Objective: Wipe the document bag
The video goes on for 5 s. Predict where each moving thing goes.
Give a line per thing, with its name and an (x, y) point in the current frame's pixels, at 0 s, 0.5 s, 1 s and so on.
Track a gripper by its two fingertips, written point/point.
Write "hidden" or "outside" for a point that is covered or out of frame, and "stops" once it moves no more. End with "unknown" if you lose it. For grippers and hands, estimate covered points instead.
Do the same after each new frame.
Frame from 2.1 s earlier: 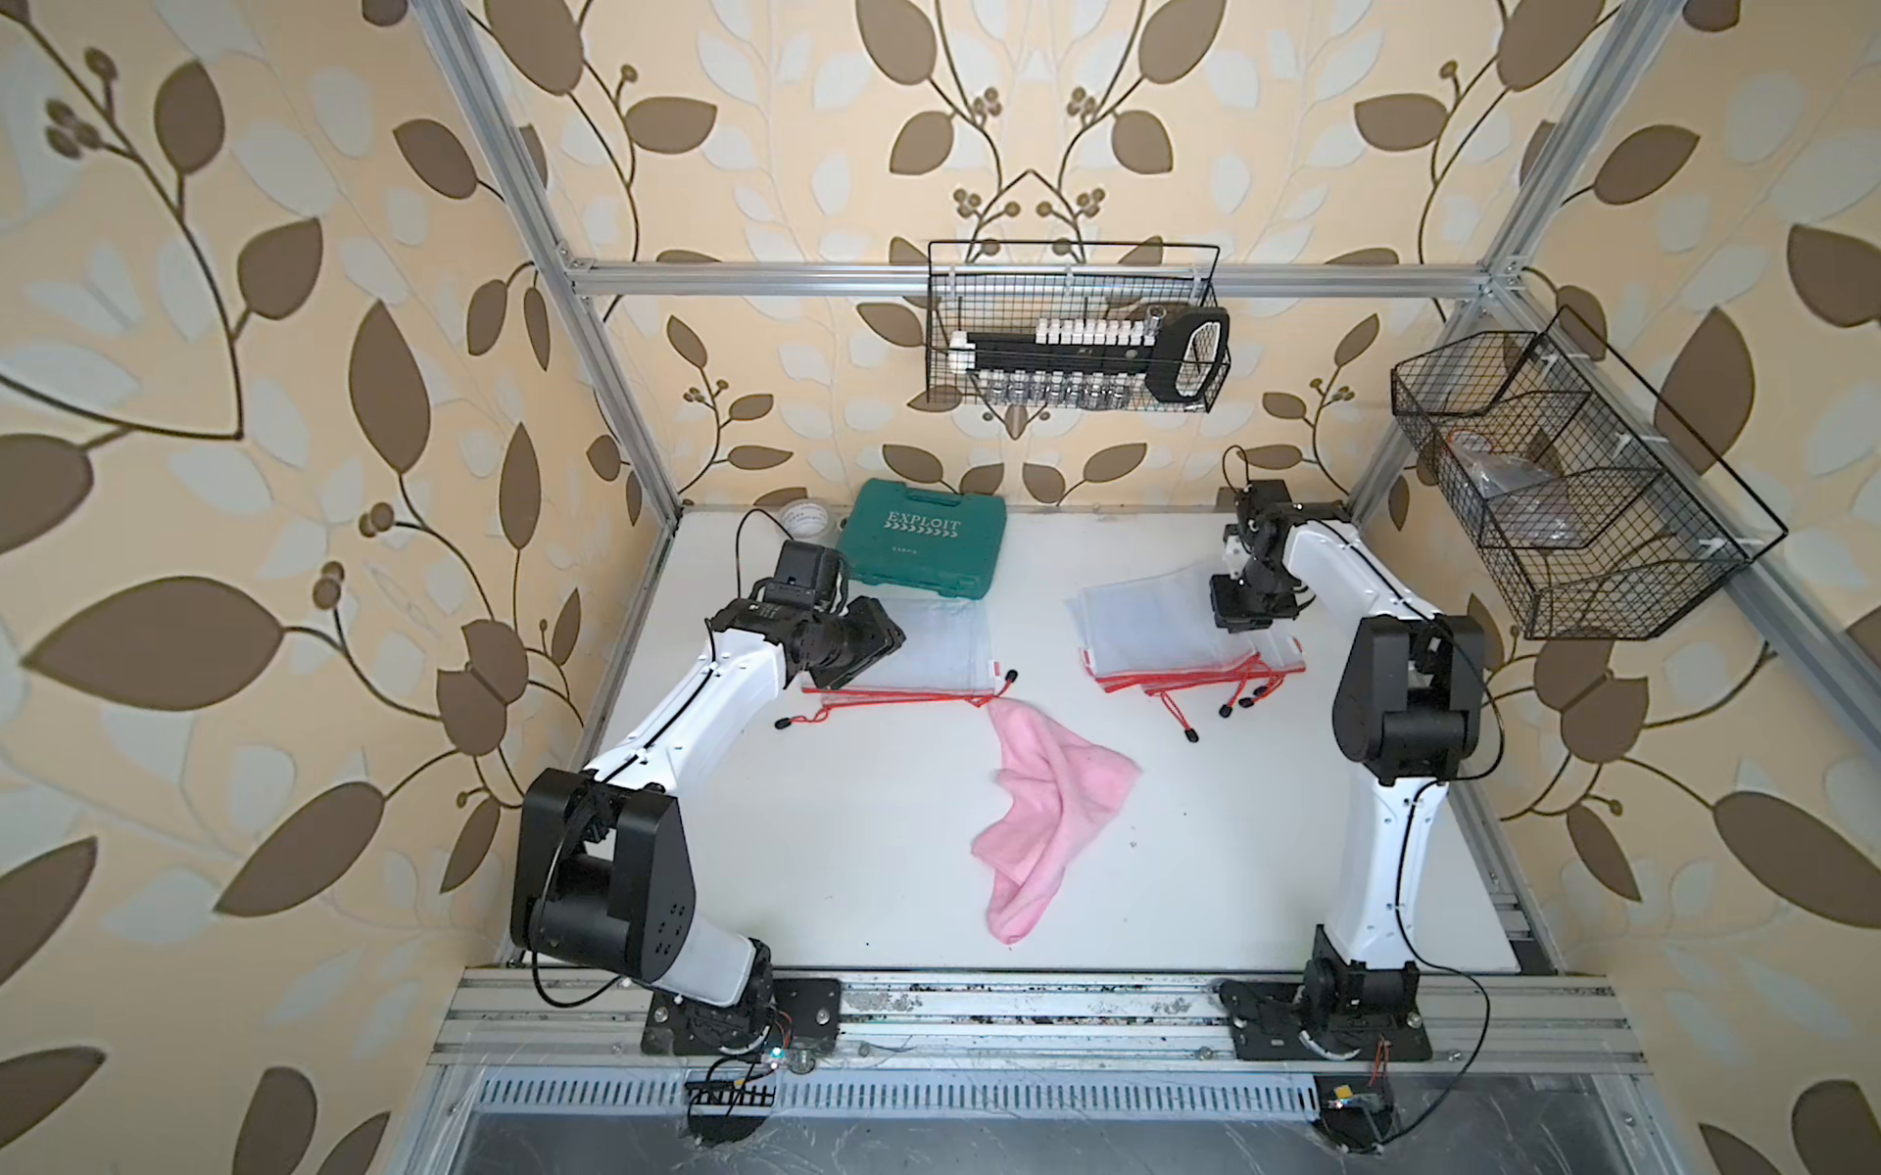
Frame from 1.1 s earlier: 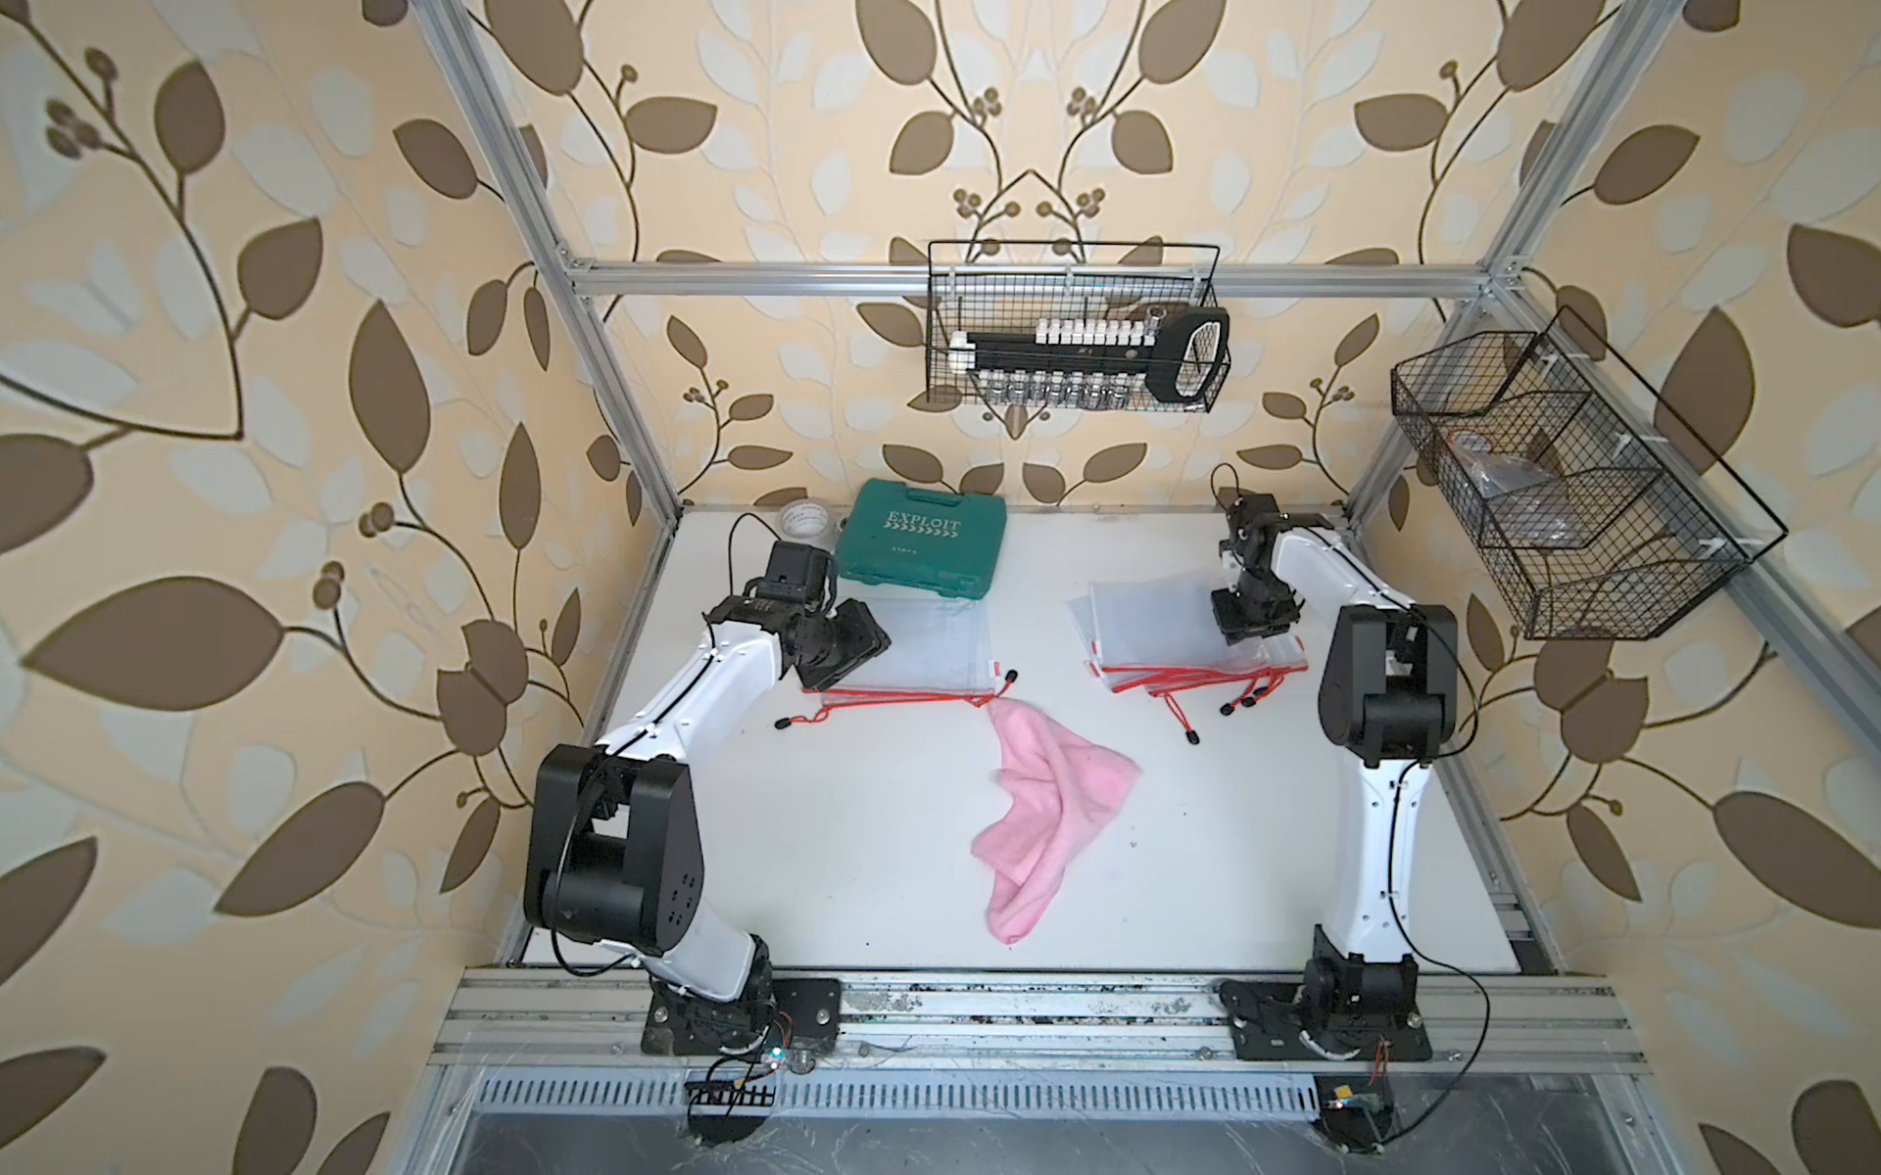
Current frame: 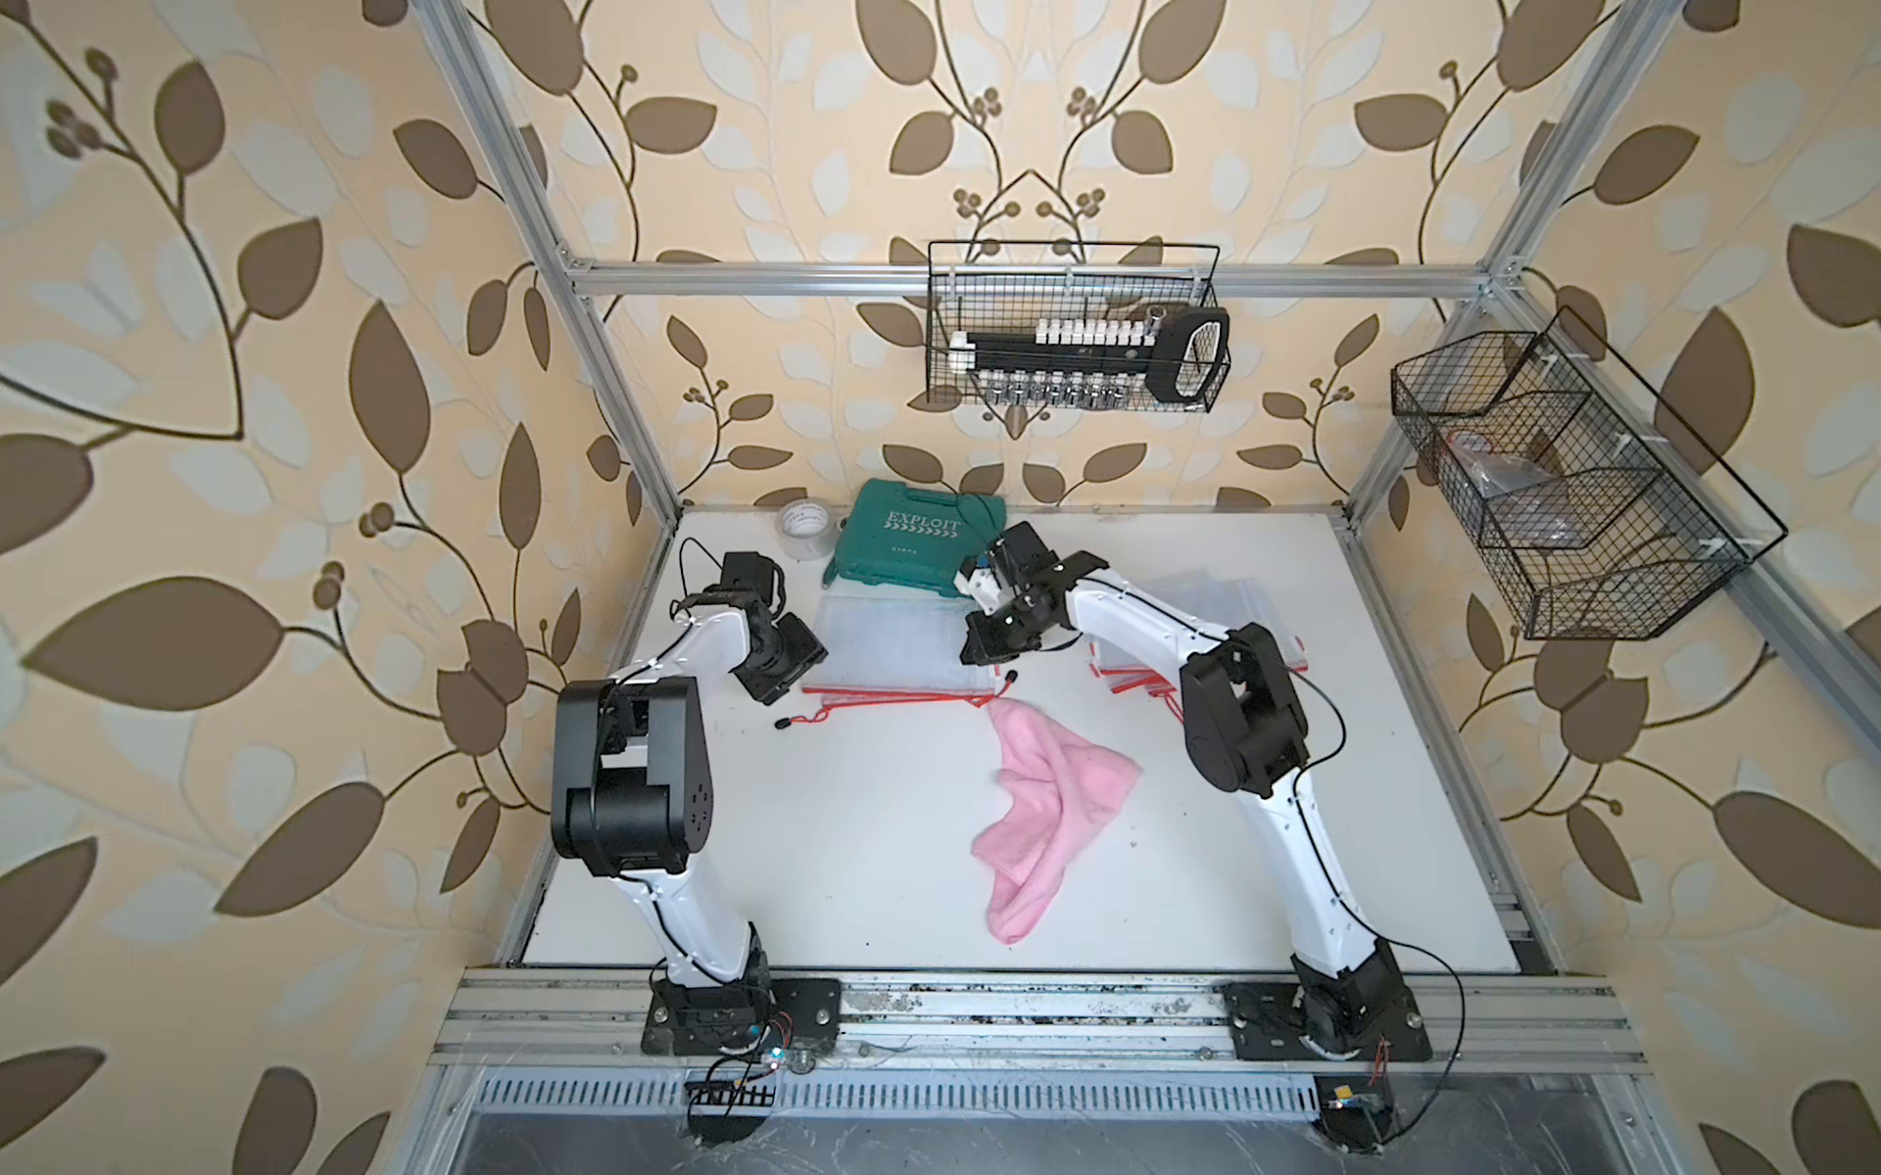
pink cloth: (1049, 808) (1049, 808) (1049, 808) (1049, 808) (1049, 808) (1049, 808) (1055, 814) (1005, 796) (977, 794) (949, 791) (1031, 810)
translucent red-zip document bag: (905, 640) (905, 640) (905, 640) (904, 640) (898, 649) (890, 664) (935, 773) (973, 808) (978, 804) stops
robot's left gripper: (788, 686)/(819, 659) (796, 692)/(824, 668) (807, 684)/(821, 670) (816, 675)/(818, 674) (816, 613)/(817, 612) (813, 656)/(814, 655) (845, 780)/(846, 779) (876, 825)/(877, 824) (881, 813)/(882, 812) stops
robot's right gripper: (966, 657)/(967, 656) (963, 667)/(964, 667) (964, 667)/(965, 667) (962, 667)/(964, 667) (945, 648)/(993, 646) (1019, 779)/(1077, 751) (1090, 814)/(1092, 813) (1012, 768)/(1013, 767) (968, 815)/(969, 814) (1013, 776)/(1015, 775) (1045, 796)/(1047, 796)

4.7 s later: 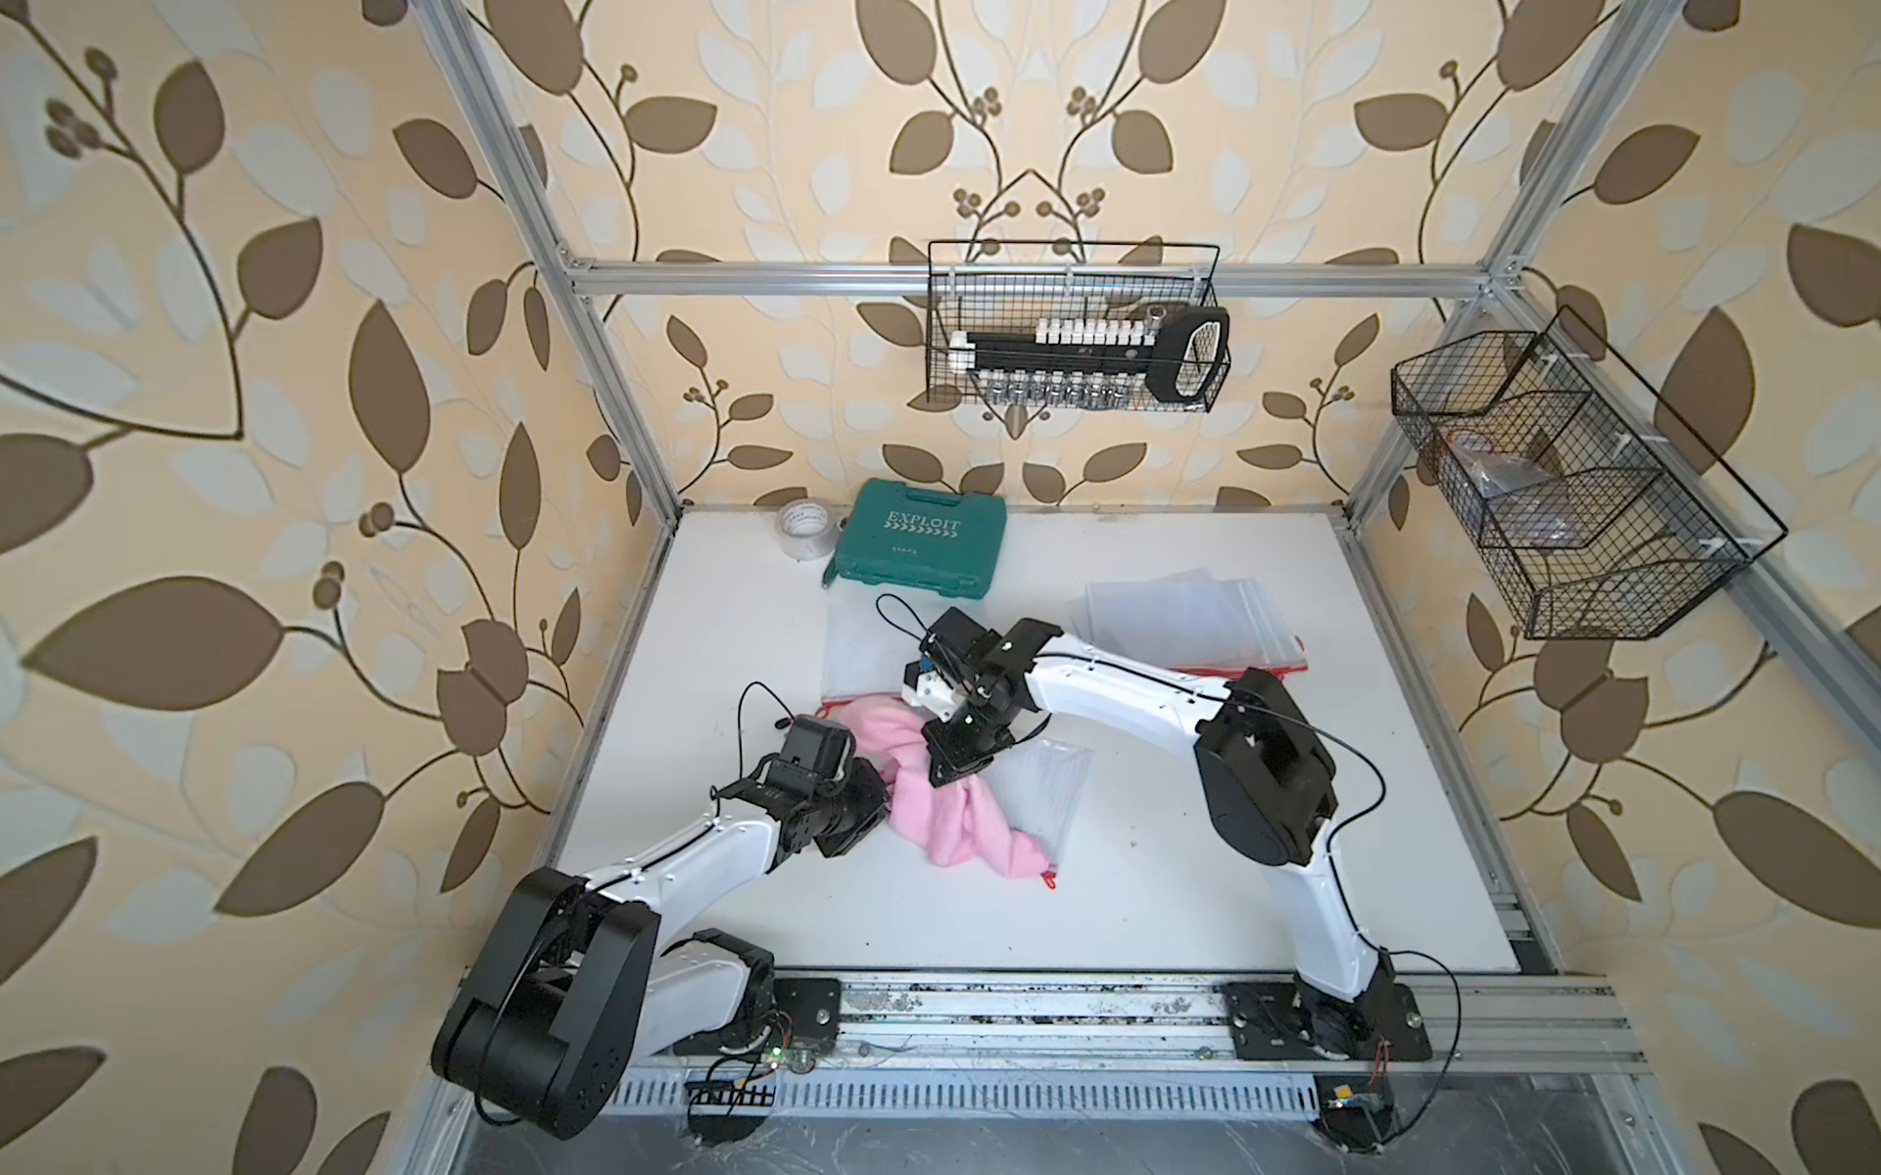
pink cloth: (937, 790) (1093, 822) (964, 802) (1126, 805) (1129, 790) (1140, 783) (1143, 777) (1062, 793) (988, 821) (1031, 805) (1037, 805)
translucent red-zip document bag: (985, 799) (985, 787) (982, 796) (835, 714) (870, 774) (919, 820) (961, 834) (963, 834) (972, 828) (978, 818) (977, 813)
robot's left gripper: (885, 805)/(887, 804) (886, 805)/(887, 803) (880, 790)/(881, 789) (772, 690)/(773, 690) (861, 689)/(862, 689) (1036, 802)/(1038, 802) (1063, 819)/(1091, 828) (944, 782)/(945, 781) (906, 834)/(906, 834) (920, 821)/(920, 821) (922, 817)/(922, 817)
robot's right gripper: (937, 779)/(938, 778) (1110, 781)/(1111, 781) (983, 797)/(985, 796) (1123, 779)/(1125, 779) (1122, 773)/(1123, 772) (1138, 759)/(1140, 758) (1158, 760)/(1159, 760) (1049, 747)/(1051, 747) (938, 823)/(940, 822) (1082, 754)/(1084, 754) (1011, 792)/(1012, 791)

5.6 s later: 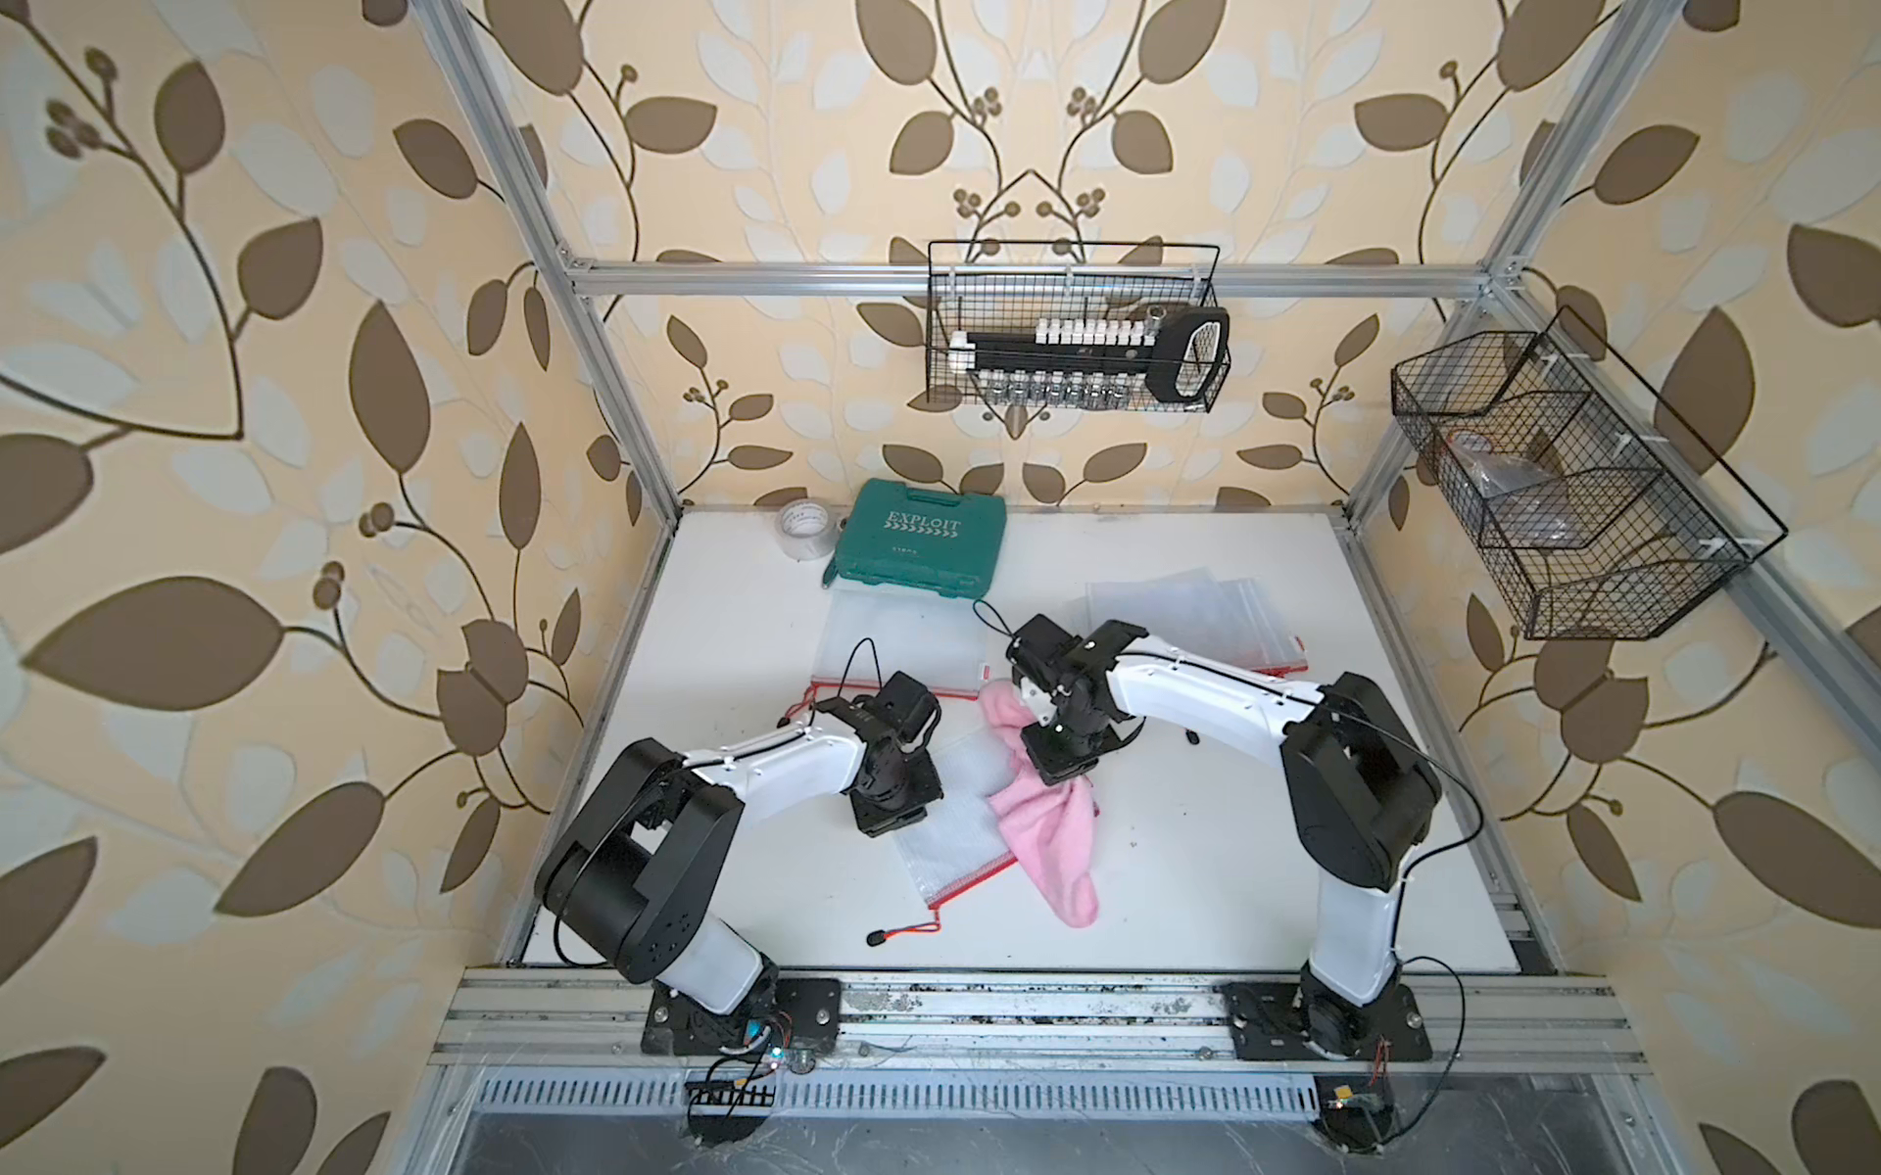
pink cloth: (1043, 805) (1046, 808) (1046, 808) (1046, 808) (1079, 833) (1094, 838) (1098, 830) (1109, 821) stops
translucent red-zip document bag: (976, 808) (973, 799) (979, 793) (976, 796) (955, 738) (968, 637) (1033, 591) (1112, 607) (1161, 619) (1171, 627) (1176, 625)
robot's left gripper: (917, 815)/(918, 815) (886, 816)/(920, 798) (904, 824)/(930, 803) (915, 817)/(915, 816) (868, 728)/(868, 728) (919, 635)/(919, 635) (972, 584)/(972, 584) (1054, 584)/(1054, 584) (1101, 601)/(1102, 601) (1106, 621)/(1106, 621) (1095, 628)/(1121, 610)
robot's right gripper: (1054, 776)/(1056, 776) (1061, 781)/(1062, 780) (1060, 782)/(1061, 781) (1057, 783)/(1058, 783) (1108, 823)/(1109, 823) (1087, 808)/(1123, 799) (1087, 792)/(1155, 774) (1102, 767)/(1173, 755) (1144, 738)/(1218, 736) stops

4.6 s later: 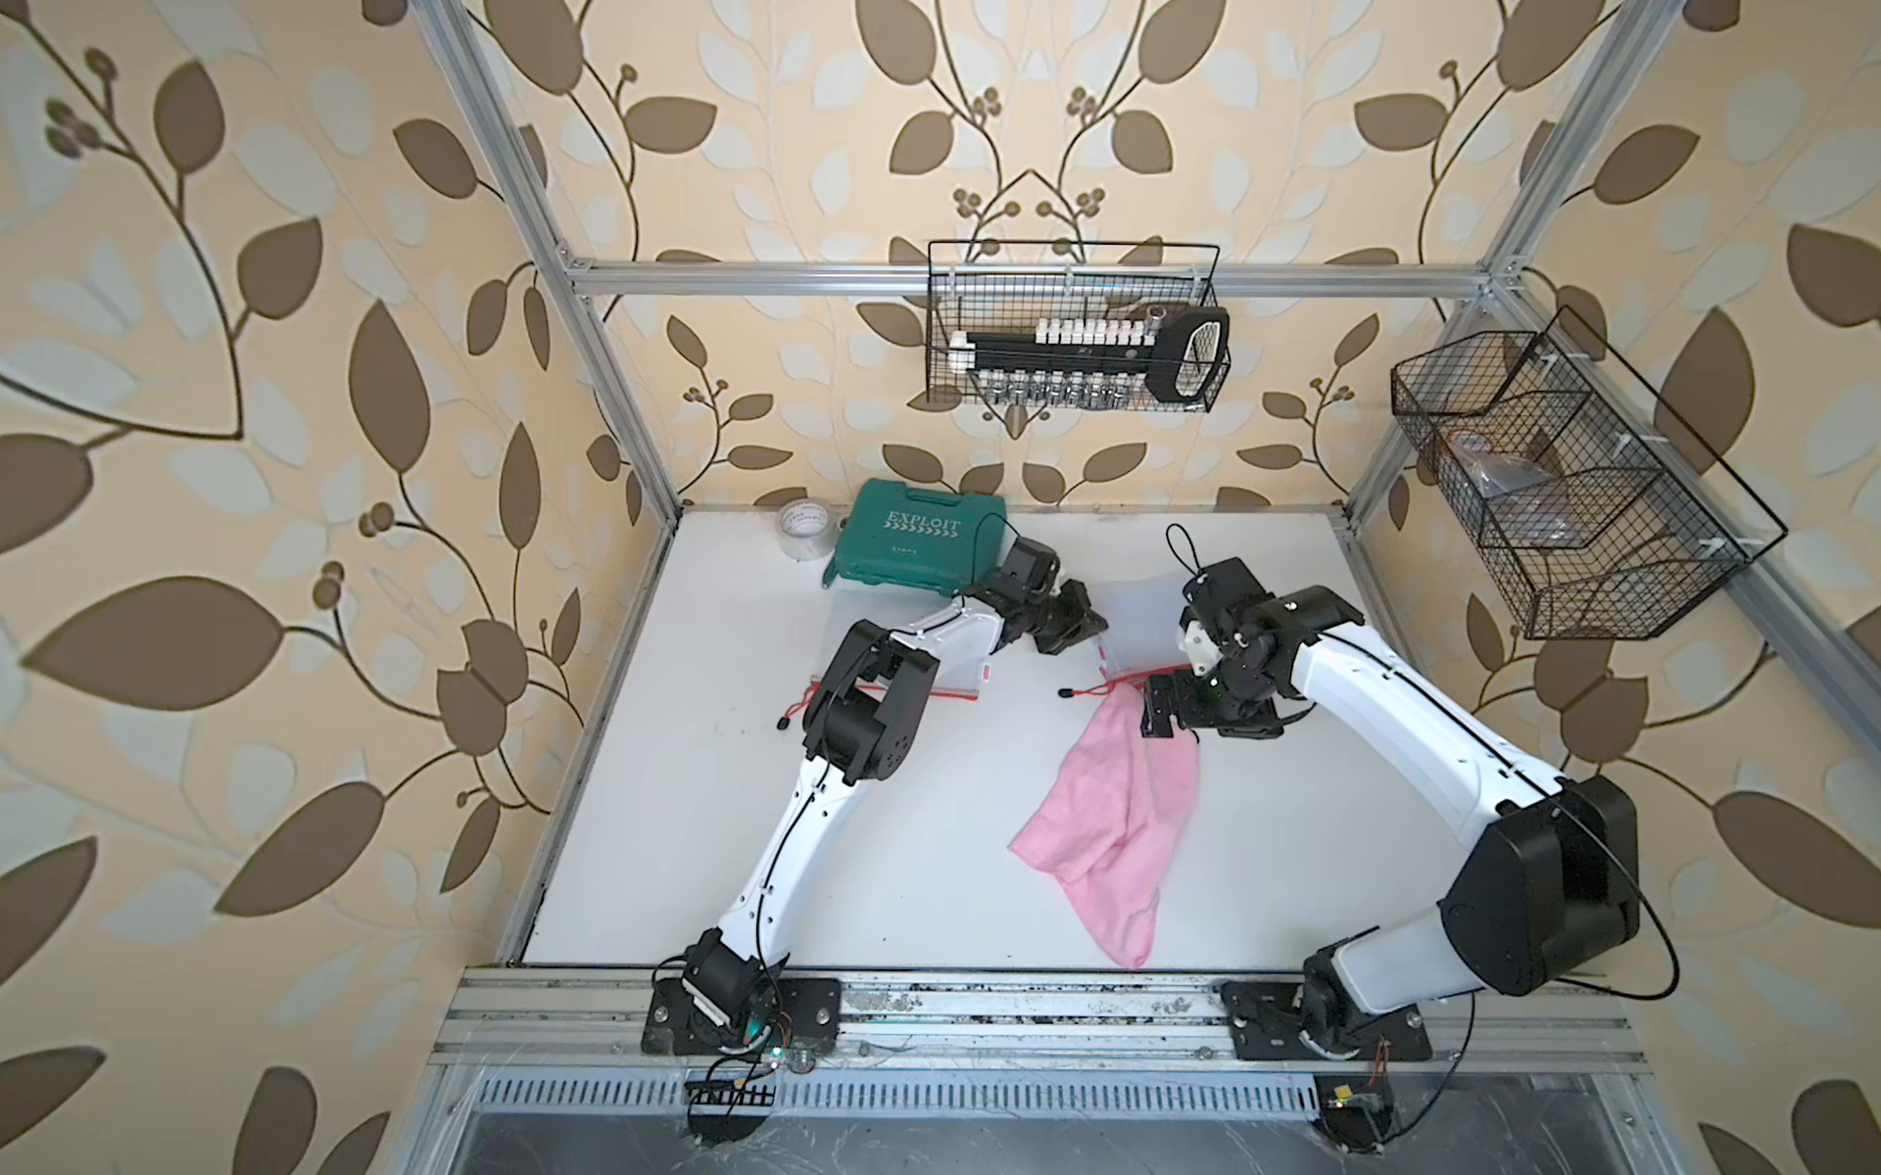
translucent red-zip document bag: (902, 640) (902, 640) (902, 641) (901, 650) (914, 698) (916, 708) (919, 716) (932, 713) (938, 716) (942, 736) (950, 781)
robot's left gripper: (1108, 623)/(1108, 623) (1086, 628)/(1114, 608) (899, 596)/(920, 580) (888, 662)/(907, 651) (906, 720)/(928, 706) (867, 754)/(900, 729) (824, 759)/(858, 731) (844, 742)/(872, 715) (869, 738)/(878, 726) (869, 768)/(869, 768) (877, 791)/(877, 791)
robot's right gripper: (1147, 732)/(1222, 733) (1140, 721)/(1214, 724) (1047, 665)/(1060, 664) (985, 678)/(999, 676) (967, 711)/(977, 708) (984, 729)/(986, 728) (992, 731)/(994, 731) (994, 732)/(995, 732) (995, 736)/(996, 736) (997, 754)/(1033, 746) (1106, 842)/(1170, 812)

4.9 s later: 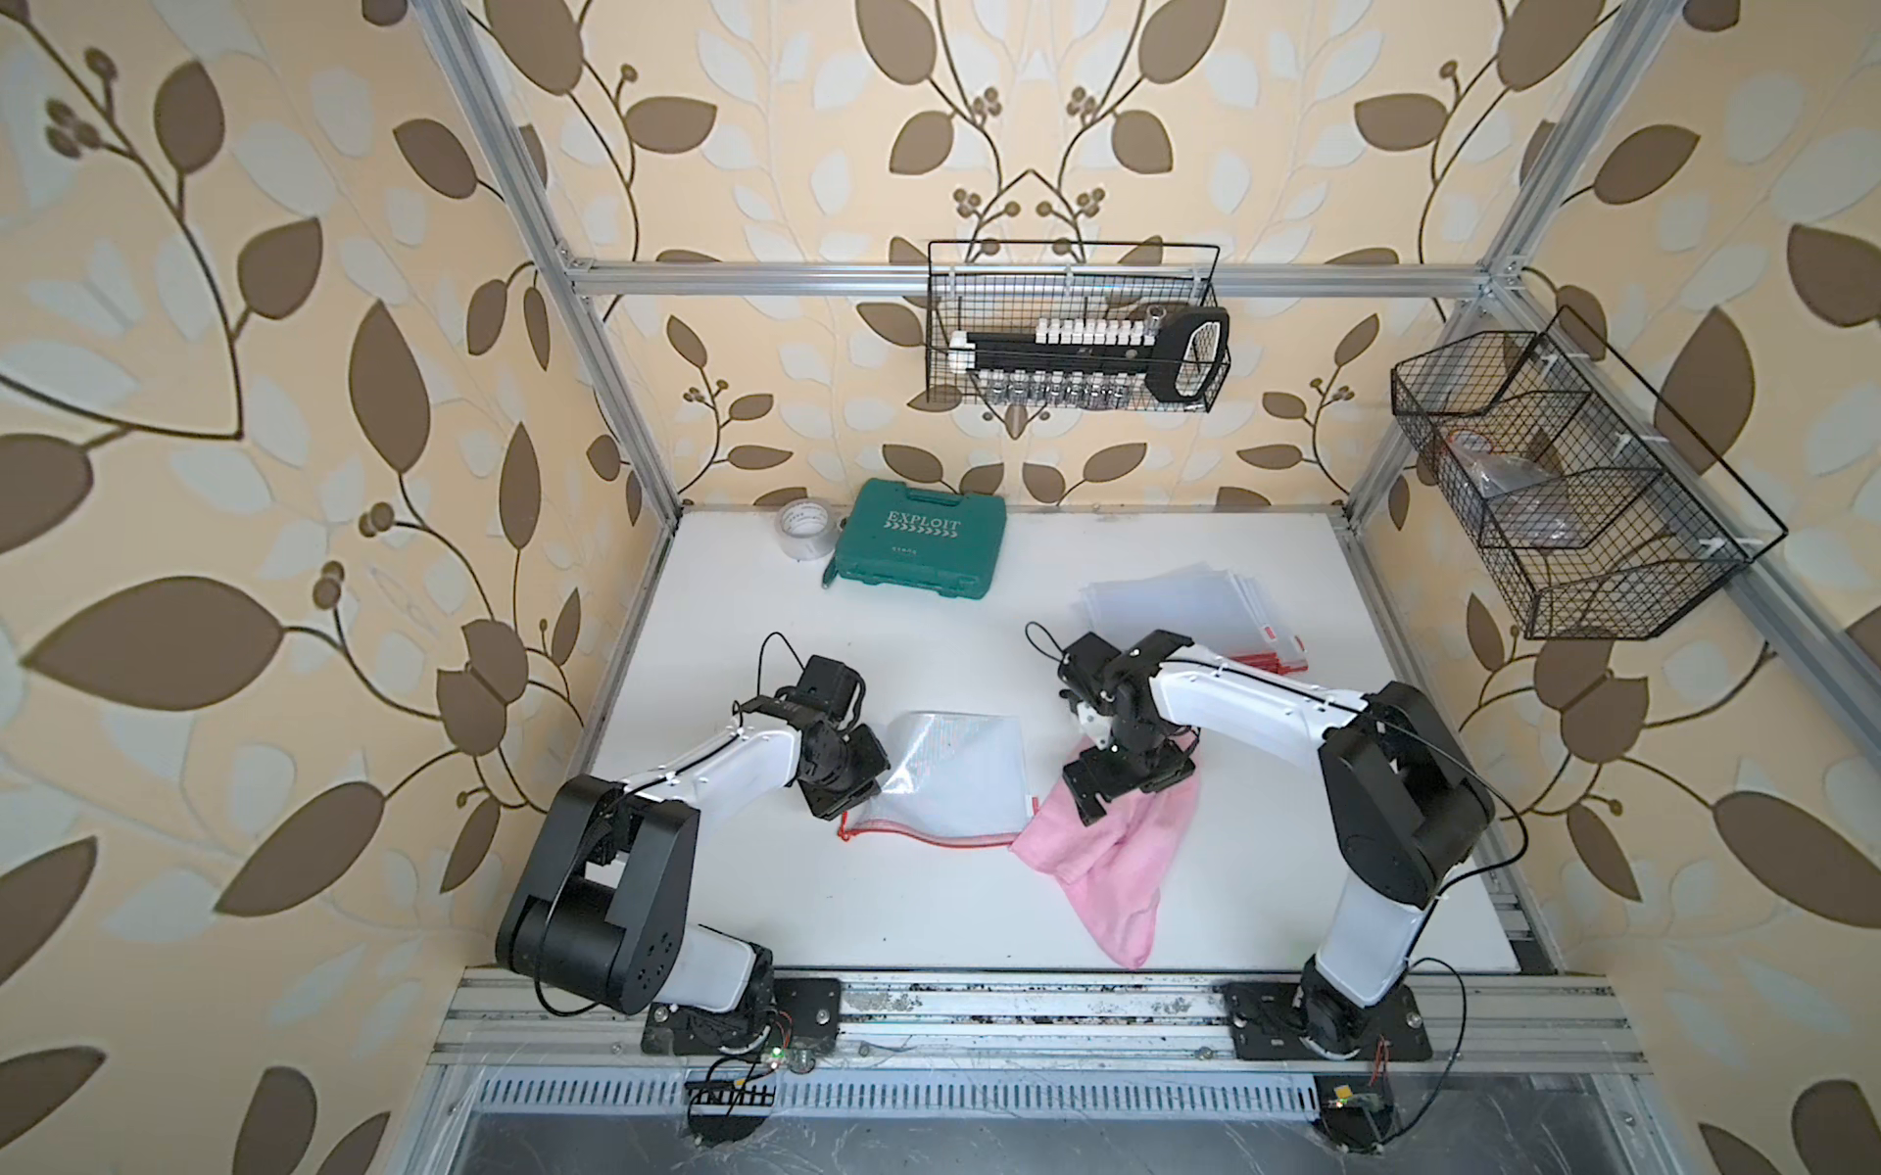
pink cloth: (1111, 834) (1123, 858) (1015, 788) (958, 807) (958, 772) (985, 775) (1029, 803) (1075, 829) (1121, 840) stops
translucent red-zip document bag: (946, 778) (967, 793) (968, 793) (974, 790) (977, 788) (980, 790) (983, 795) (985, 800) (986, 798) (992, 786) (996, 782)
robot's left gripper: (875, 790)/(875, 790) (869, 813)/(892, 797) (871, 796)/(878, 791) (906, 804)/(906, 803) (909, 799)/(909, 799) (905, 803)/(905, 803) (902, 803)/(902, 803) (897, 806)/(898, 806) (876, 816)/(894, 800) (875, 820)/(903, 793) (901, 810)/(926, 784)
robot's right gripper: (1088, 820)/(1151, 791) (1143, 833)/(1145, 833) (999, 755)/(1000, 754) (975, 777)/(976, 776) (1063, 750)/(1065, 749) (957, 773)/(958, 772) (1003, 767)/(1005, 766) (1085, 822)/(1086, 821) (1090, 822)/(1091, 822) stops

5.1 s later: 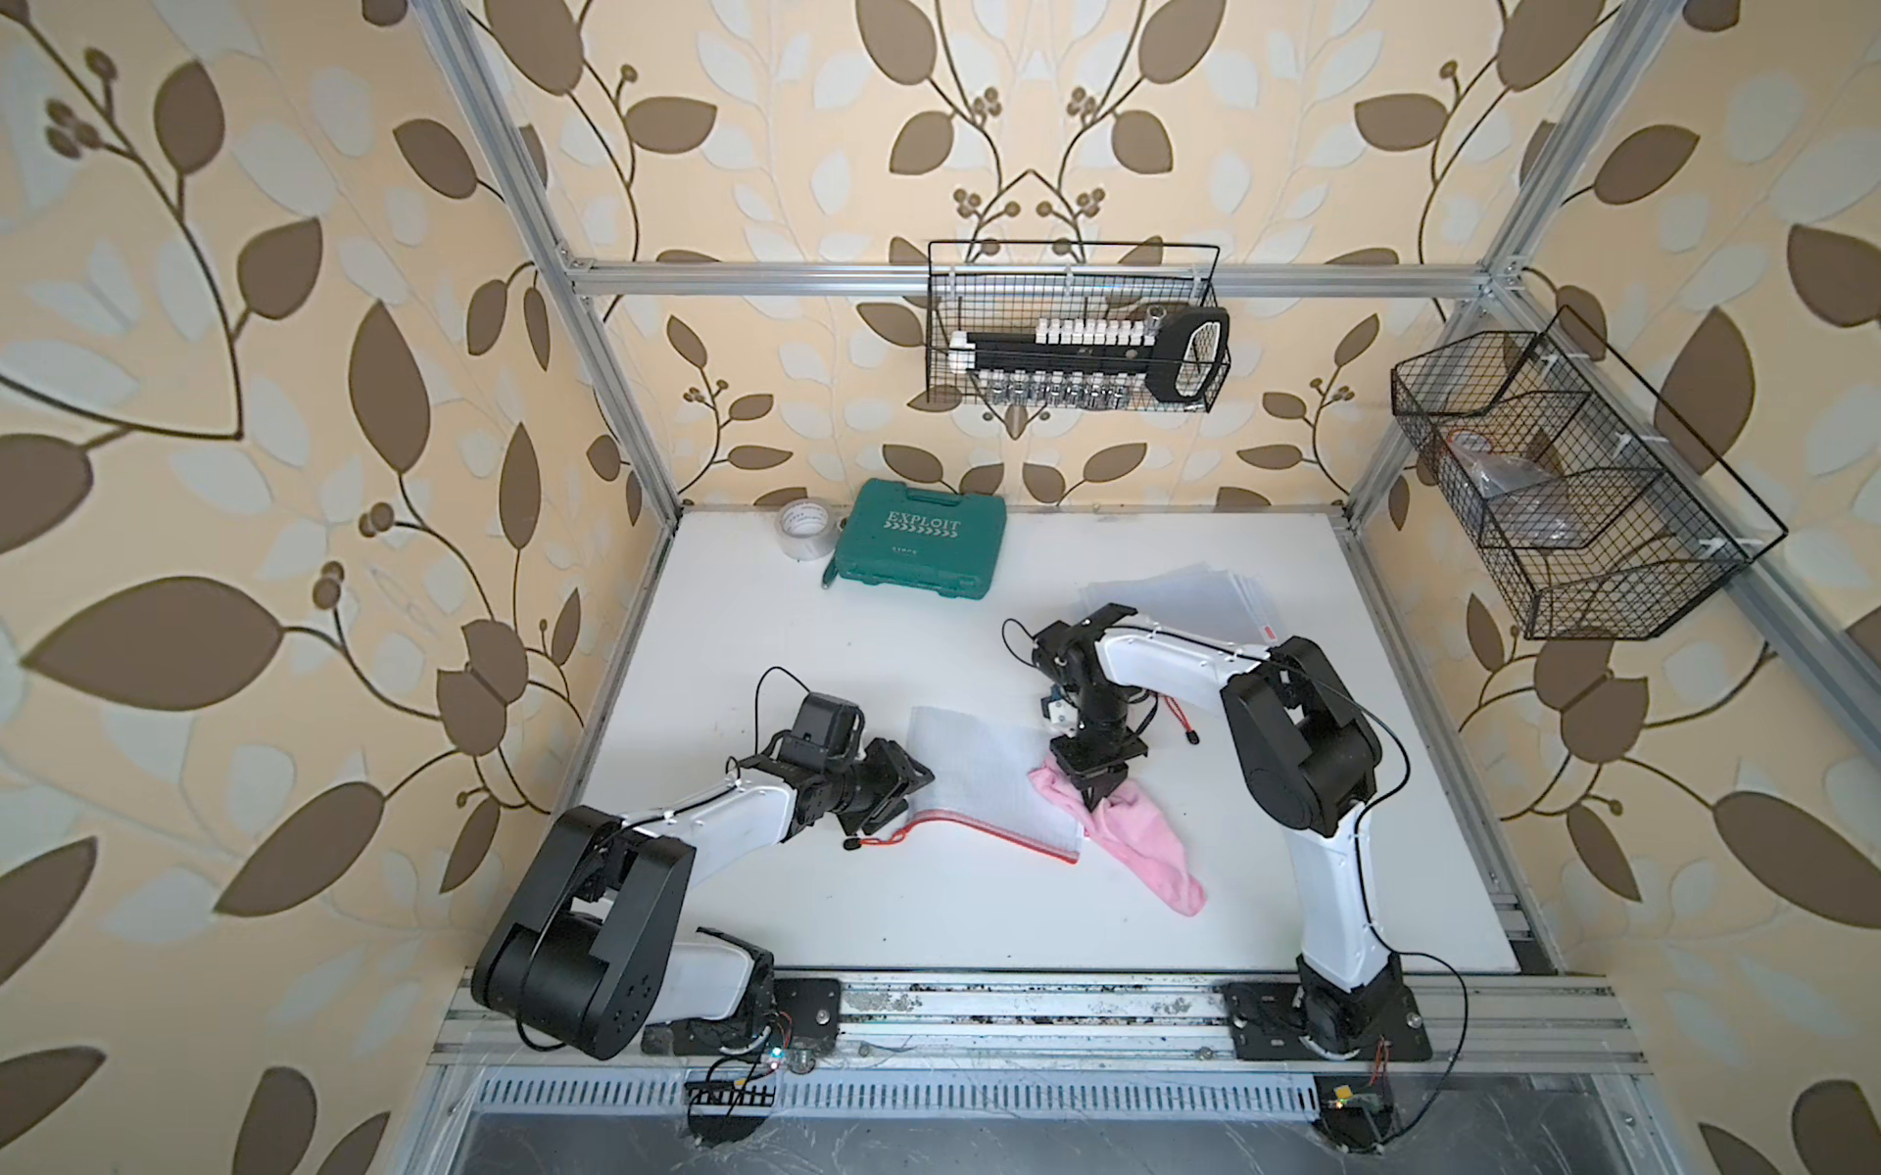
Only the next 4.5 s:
pink cloth: (1123, 831) (1122, 827) (1120, 819) (1133, 810) (1145, 806) (1116, 790) (977, 770) (969, 773) (976, 779) (1085, 804)
translucent red-zip document bag: (996, 781) (954, 750) (874, 696) (904, 699) (919, 760) (935, 775) stops
robot's left gripper: (905, 808)/(929, 782) (911, 803)/(915, 798) (840, 709)/(840, 709) (868, 657)/(869, 657) (995, 757)/(1009, 763) (948, 737)/(968, 736) (872, 794)/(873, 794) stops
robot's right gripper: (1091, 808)/(1092, 807) (1091, 808)/(1092, 807) (1087, 794)/(1089, 794) (1113, 784)/(1115, 783) (1127, 778)/(1129, 778) (1112, 753)/(1113, 753) (936, 757)/(938, 756) (1025, 762)/(1026, 762) (903, 756)/(904, 756) (1061, 760)/(1062, 759)

